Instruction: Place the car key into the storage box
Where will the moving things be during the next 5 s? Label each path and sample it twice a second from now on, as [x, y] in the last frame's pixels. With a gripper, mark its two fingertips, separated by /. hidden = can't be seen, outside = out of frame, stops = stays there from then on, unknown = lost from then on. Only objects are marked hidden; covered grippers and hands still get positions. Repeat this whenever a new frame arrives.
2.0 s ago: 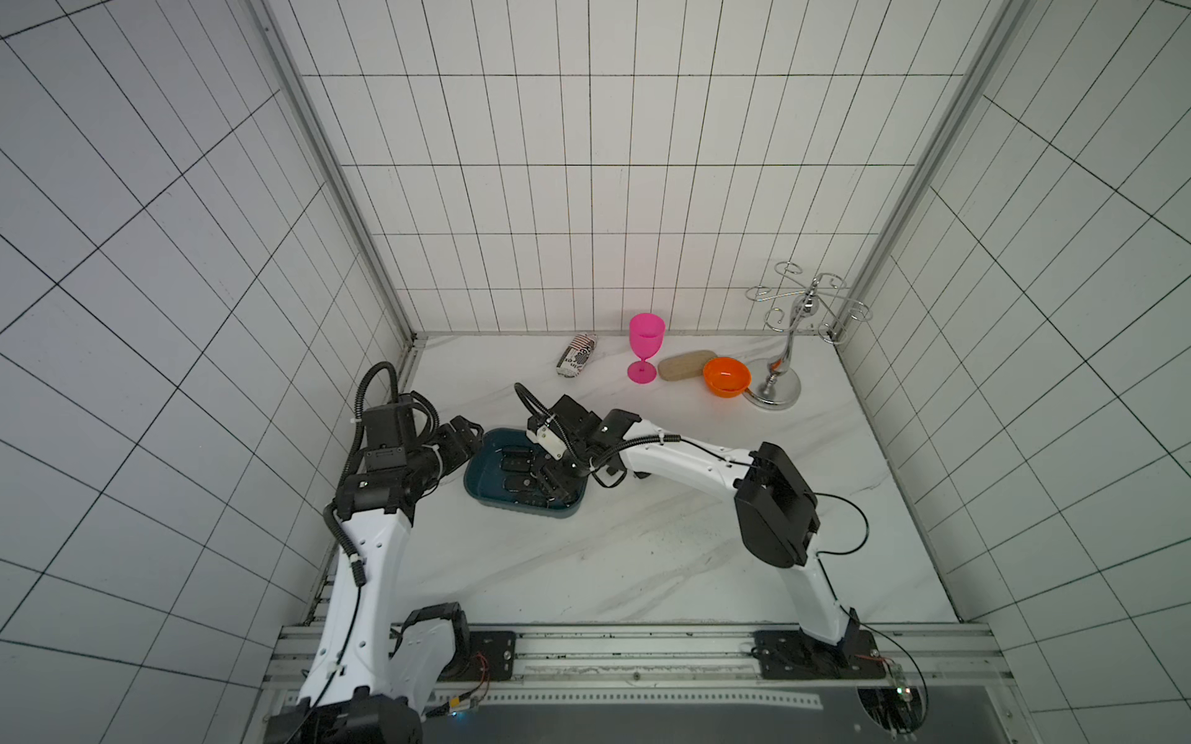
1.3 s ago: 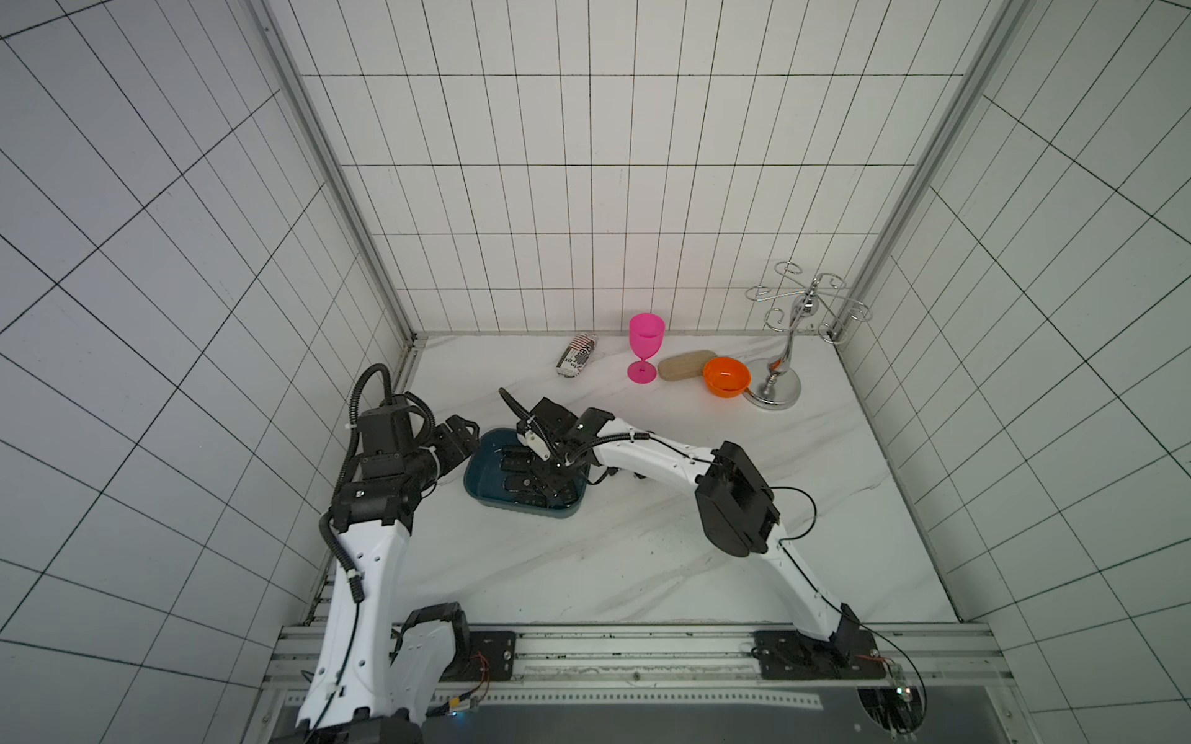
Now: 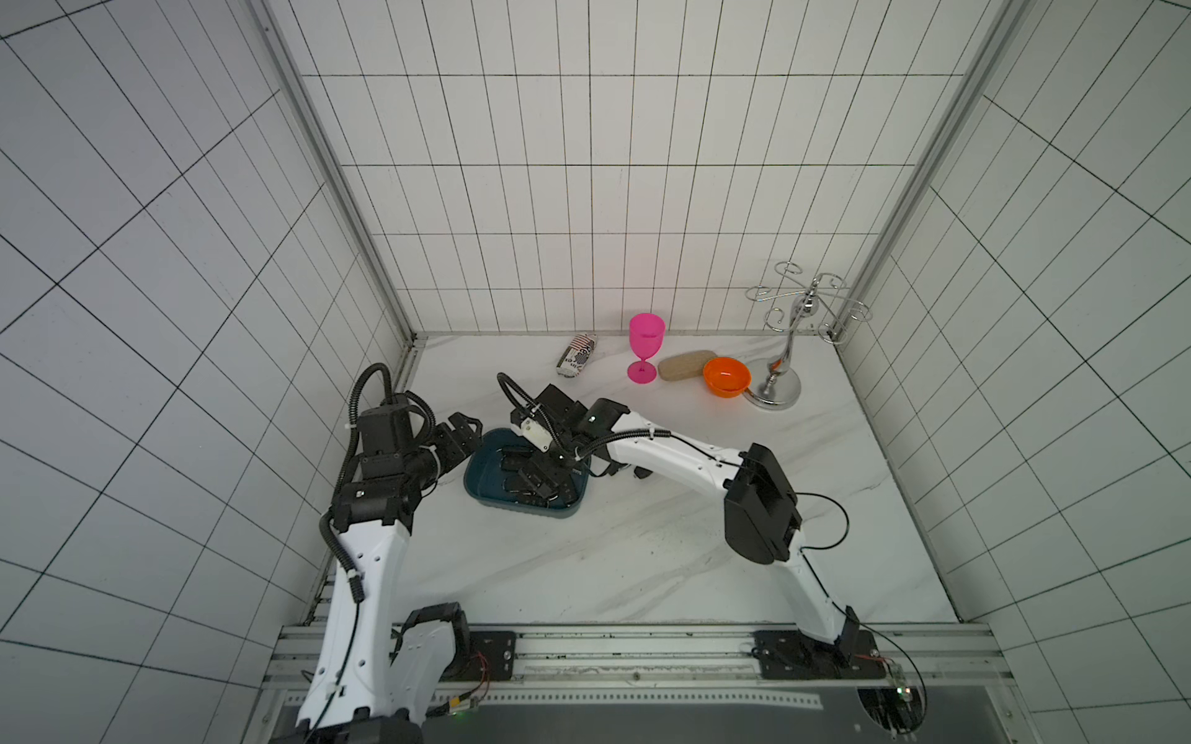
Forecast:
robot's left gripper: [445, 452]/[479, 424] [456, 449]/[490, 423] [569, 430]/[575, 429] [598, 458]/[641, 465] [604, 459]/[647, 468] [602, 456]/[645, 465] [601, 455]/[644, 464] [596, 452]/[640, 461] [593, 455]/[635, 461] [600, 458]/[640, 465] [600, 468]/[640, 474]
robot's right gripper: [526, 485]/[556, 452] [638, 426]/[642, 424] [713, 440]/[761, 444] [722, 478]/[767, 492] [714, 490]/[759, 500] [721, 495]/[756, 499] [723, 496]/[753, 499] [723, 495]/[756, 498] [740, 502]/[773, 501] [738, 488]/[767, 481] [734, 489]/[755, 473]

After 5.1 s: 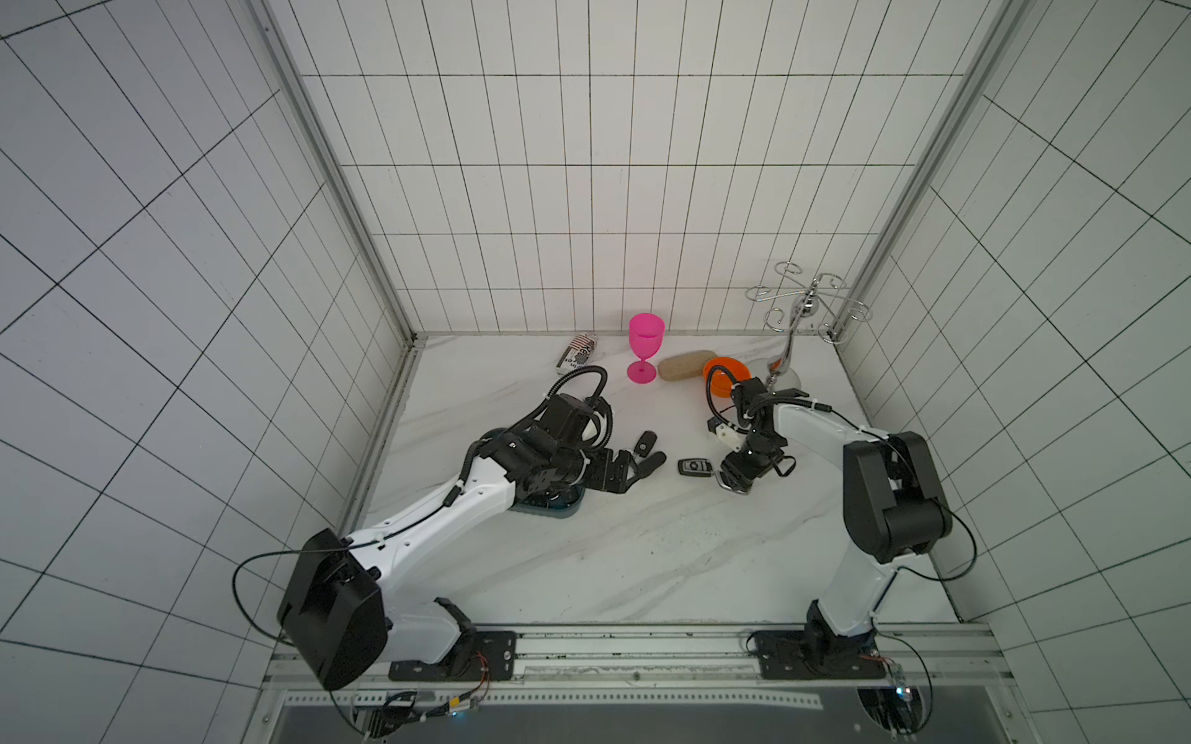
silver-edged black car key: [733, 484] [733, 484] [728, 489] hidden hidden [713, 476] [702, 473] [684, 483] [671, 482] [663, 476] [635, 465]
robot's left gripper: [600, 469]/[640, 474] [600, 470]/[640, 475] [598, 470]/[638, 476] [596, 470]/[636, 474] [585, 461]/[624, 460] [643, 479]/[669, 473] [670, 487]/[690, 477] [675, 481]/[692, 472] [682, 482]/[689, 478] [676, 481]/[679, 480] [638, 460]/[641, 458]
robot's right gripper: [734, 488]/[754, 472] [731, 494]/[750, 478] [720, 503]/[738, 488] [725, 505]/[738, 494] [731, 497]/[745, 485] [705, 484]/[719, 470] [696, 489]/[709, 475] [687, 502]/[698, 487] [675, 504]/[686, 488] [671, 498]/[682, 482] [672, 485]/[707, 452]

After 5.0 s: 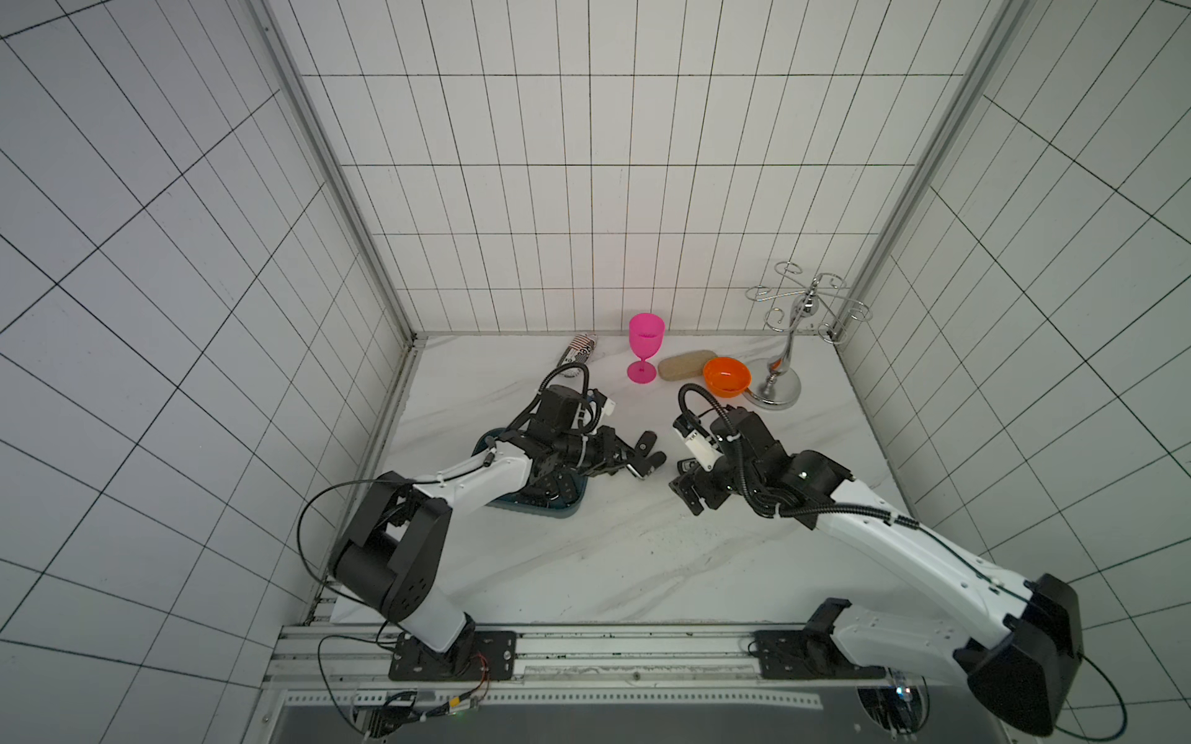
silver-edged black car key: [635, 465] [554, 472] [547, 479] [552, 476] [553, 476] [553, 476] [553, 476] [553, 476] [553, 476] [553, 476] hidden
robot's left gripper: [638, 460]/[641, 458] [545, 459]/[549, 457] [540, 481]/[550, 477] [535, 484]/[563, 472] [533, 474]/[566, 461] [540, 476]/[572, 463] [543, 477]/[574, 464] [544, 478]/[575, 466] [541, 477]/[572, 463] [540, 477]/[571, 463] [566, 472]/[592, 460]
robot's right gripper: [672, 485]/[707, 452] [705, 479]/[748, 455] [694, 468]/[736, 449] [672, 458]/[717, 457] [687, 475]/[728, 461] [696, 507]/[718, 472] [700, 510]/[714, 473] [701, 476]/[719, 439] [692, 470]/[706, 437] [695, 476]/[703, 461] [698, 484]/[708, 469]

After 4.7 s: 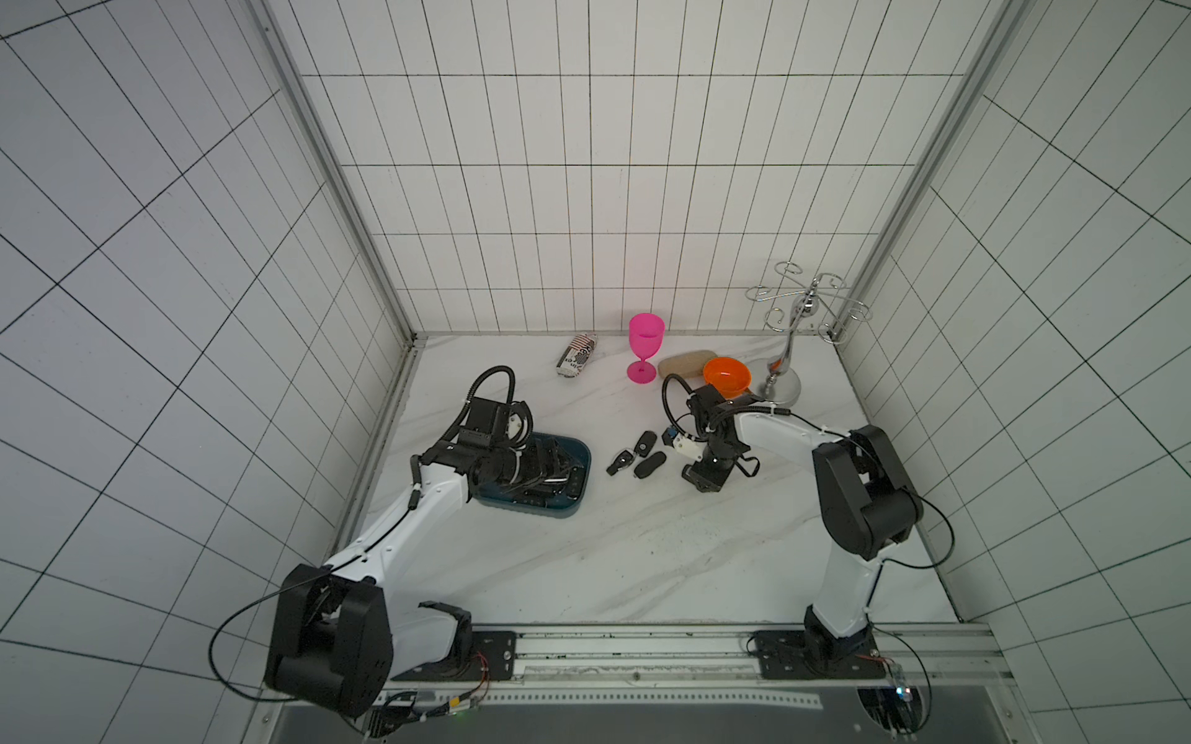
car key with silver buttons: [694, 474] [683, 448] [642, 452] [620, 467] [610, 467] [562, 459] hidden hidden hidden hidden hidden
robot's left gripper: [543, 476]/[573, 463] [586, 467]/[609, 456] [605, 465]/[625, 454] [614, 469]/[626, 465] [614, 472]/[617, 470] [577, 455]/[581, 453] [510, 466]/[515, 465] [496, 482]/[501, 480] [494, 482]/[510, 476] [498, 475]/[528, 463] [499, 457]/[530, 445]
robot's right gripper: [700, 490]/[709, 475] [684, 466]/[696, 451] [643, 473]/[654, 458] [621, 489]/[631, 474] [613, 490]/[625, 473] [675, 443]/[719, 423] [691, 464]/[735, 450] [655, 447]/[696, 437] [644, 449]/[687, 451] [639, 461]/[680, 464] [652, 464]/[675, 465]

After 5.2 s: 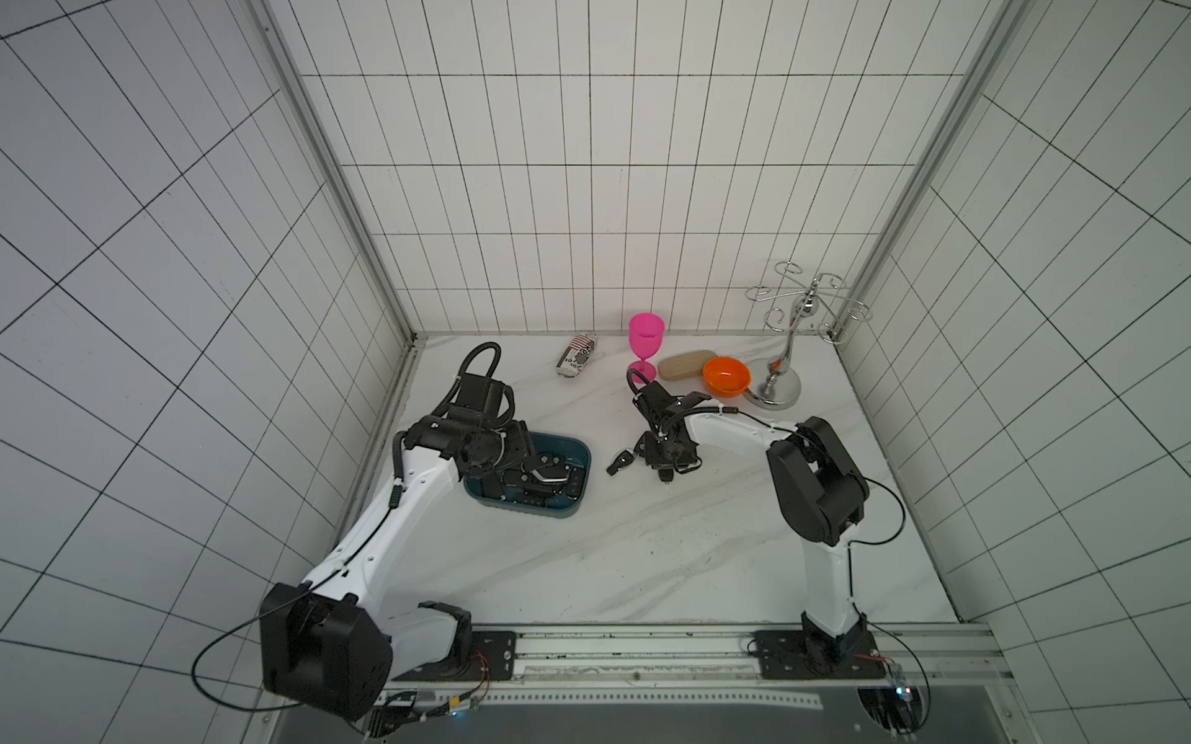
oval black car key: [663, 467] [670, 472] [660, 463] [646, 471] [640, 475] [634, 479] hidden hidden hidden hidden hidden
robot's left gripper: [501, 459]/[532, 447] [545, 472]/[569, 459] [589, 487]/[612, 489] [621, 496]/[644, 501] [631, 486]/[654, 490] [645, 490]/[649, 490] [640, 495]/[644, 495] [607, 484]/[612, 484] [529, 471]/[534, 469] [528, 489]/[533, 487] [527, 491]/[537, 488]
robot's right gripper: [657, 464]/[670, 464] [664, 466]/[677, 466] [651, 457]/[664, 457] [634, 466]/[647, 467] [628, 472]/[641, 472] [623, 468]/[637, 468] [619, 475]/[648, 474] [647, 424]/[678, 428] [648, 428]/[677, 430] [638, 433]/[668, 434] [637, 426]/[666, 430]

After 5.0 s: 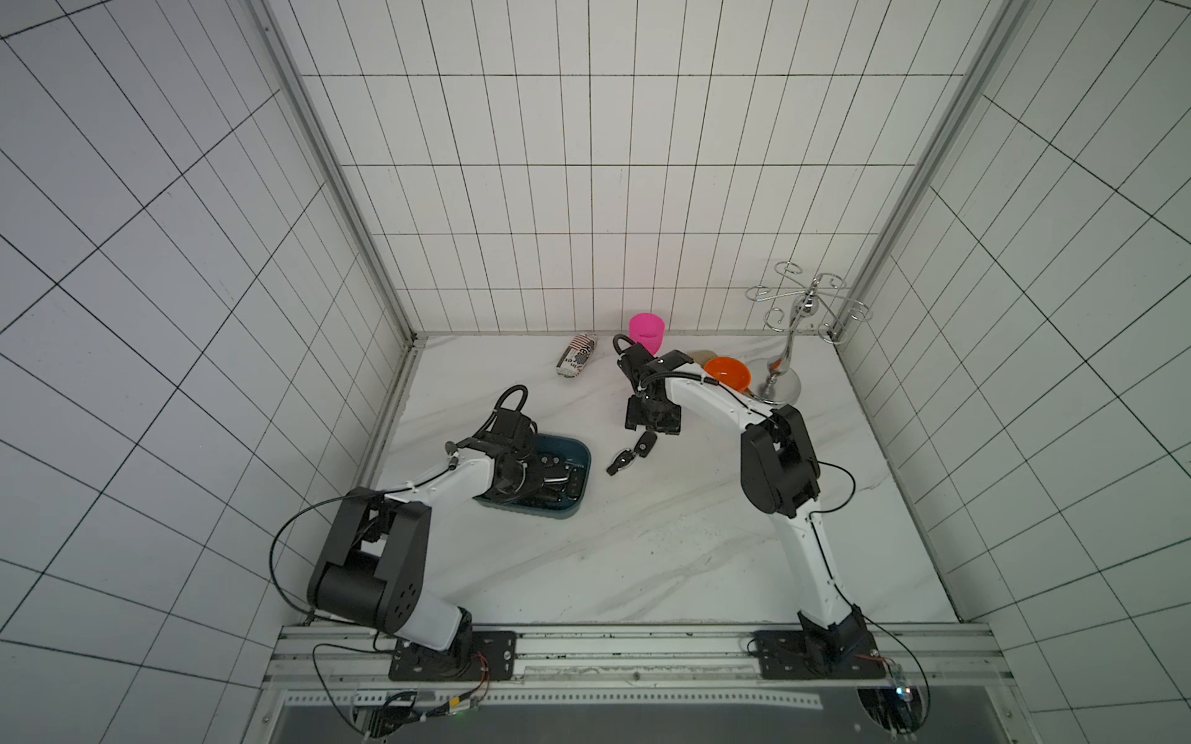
small black car key fob: [644, 445] [644, 445] [646, 446] [652, 450] [651, 458] [639, 472] [631, 480] [620, 474] [608, 463] hidden hidden
robot's left gripper: [527, 491]/[537, 488] [518, 499]/[548, 487] [515, 483]/[556, 466] [541, 478]/[577, 470] [595, 493]/[627, 498] [621, 495]/[647, 502] [636, 502]/[641, 503] [629, 503]/[634, 504] [562, 465]/[566, 464] [529, 487]/[533, 485] [530, 499]/[541, 494]
robot's right gripper: [637, 426]/[666, 430] [634, 430]/[662, 437] [640, 438]/[655, 442] [643, 442]/[657, 446] [643, 458]/[659, 461] [631, 481]/[647, 483] [627, 480]/[643, 482] [618, 481]/[645, 484] [639, 432]/[666, 437] [619, 430]/[647, 437] [603, 445]/[632, 450]

